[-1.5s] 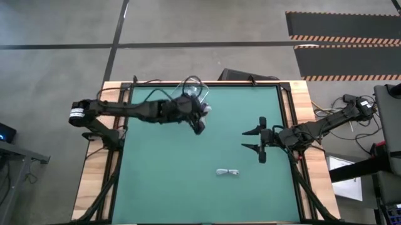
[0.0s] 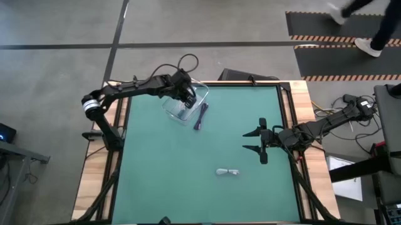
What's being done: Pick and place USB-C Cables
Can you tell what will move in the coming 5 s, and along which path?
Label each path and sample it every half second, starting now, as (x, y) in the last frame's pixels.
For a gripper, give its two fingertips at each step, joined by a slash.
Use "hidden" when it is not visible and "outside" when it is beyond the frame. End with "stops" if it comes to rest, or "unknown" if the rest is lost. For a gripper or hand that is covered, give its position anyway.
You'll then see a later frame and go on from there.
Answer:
robot's left gripper: (188, 95)/(188, 95) (188, 96)/(188, 96) (187, 96)/(189, 97) (188, 96)/(191, 99) (192, 100)/(195, 104) (201, 136)/(203, 142) (205, 168)/(206, 174) (206, 161)/(208, 167) (207, 158)/(209, 164) stops
robot's right gripper: (243, 145)/(243, 136) (243, 145)/(243, 136) (243, 145)/(243, 136) (243, 145)/(243, 136) (243, 145)/(243, 137) (243, 146)/(243, 137) (238, 155)/(237, 147) (232, 164)/(230, 155) (228, 163)/(225, 155) (227, 161)/(224, 152) (234, 168)/(231, 160)

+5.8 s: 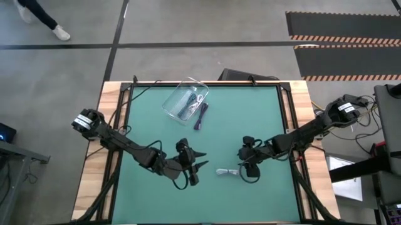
white coiled cable: (227, 172) (227, 172) (227, 172) (227, 172) (227, 172) (225, 172) (223, 171) (221, 171) (219, 171) (218, 168) (217, 165)
robot's left gripper: (206, 155)/(208, 160) (207, 154)/(208, 160) (207, 154)/(208, 160) (207, 154)/(208, 160) (207, 153)/(208, 159) (209, 162)/(209, 168) (210, 163)/(209, 170) (208, 172)/(206, 178) (209, 168)/(208, 175) (210, 167)/(209, 174) (212, 164)/(211, 171)
robot's right gripper: (237, 165)/(237, 157) (236, 164)/(236, 156) (232, 171)/(231, 163) (230, 174)/(230, 167) (225, 178)/(225, 171) (224, 176)/(224, 175) (222, 172)/(222, 171) (218, 173)/(218, 172) (216, 172)/(216, 171) (215, 168)/(215, 167) (213, 164)/(213, 163)

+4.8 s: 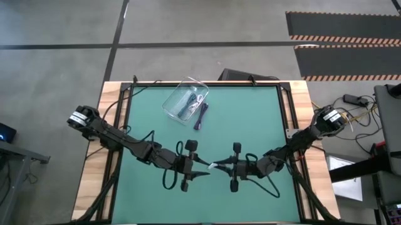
white coiled cable: (217, 166) (216, 164) (215, 159) (210, 143) (208, 131) (203, 117) (199, 108) hidden hidden hidden (189, 101)
robot's left gripper: (211, 166)/(210, 173) (212, 163)/(211, 167) (212, 164)/(212, 164) (207, 144)/(207, 144) (207, 131)/(207, 131) (203, 115)/(203, 115) (196, 103)/(196, 103) (185, 93)/(186, 93) stops
robot's right gripper: (213, 164)/(213, 163) (213, 164)/(213, 163) (213, 164)/(214, 157) (221, 160)/(222, 150) (221, 156)/(221, 146) (227, 142)/(228, 133) (231, 140)/(232, 131) (231, 139)/(233, 129) (231, 135)/(232, 126) stops

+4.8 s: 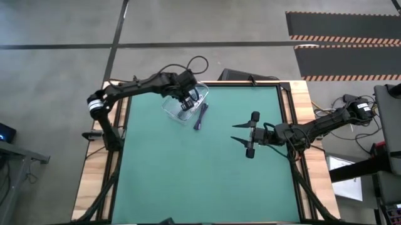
robot's left gripper: (185, 94)/(185, 94) (186, 93)/(186, 93) (186, 91)/(186, 92) (186, 92)/(186, 92) (186, 92)/(187, 93) (186, 92)/(187, 94) (186, 91)/(189, 95) (194, 99)/(196, 103) (200, 119)/(202, 124) (200, 133)/(202, 138) (204, 133)/(207, 137)

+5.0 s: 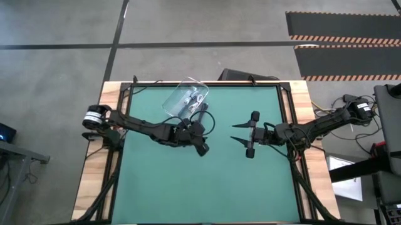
robot's left gripper: (204, 133)/(207, 137) (202, 132)/(205, 136) (201, 130)/(205, 133) (200, 129)/(204, 132) (202, 131)/(204, 134) (197, 125)/(199, 129) (181, 119)/(183, 123) (171, 116)/(173, 120) (167, 115)/(169, 119) stops
robot's right gripper: (231, 135)/(232, 126) (231, 135)/(232, 126) (231, 135)/(232, 126) (231, 135)/(232, 126) (231, 135)/(232, 126) (225, 136)/(226, 128) (210, 143)/(212, 135) (199, 142)/(201, 134) (196, 137)/(199, 130) (197, 131)/(199, 125) (195, 132)/(198, 125)

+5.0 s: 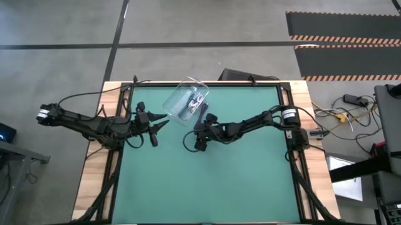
purple coiled cable: (201, 116) (201, 116) (201, 116) (201, 115) (202, 115) (202, 115) (207, 117) (215, 123) (221, 127) stops
robot's right gripper: (195, 132)/(198, 125) (195, 128)/(199, 122) (195, 127)/(199, 121) (195, 127)/(198, 121) (197, 125)/(197, 125) (199, 126)/(199, 126) (211, 135)/(211, 135) (220, 141)/(220, 141) (220, 143)/(222, 139) (222, 131)/(227, 127) (217, 122)/(223, 118)

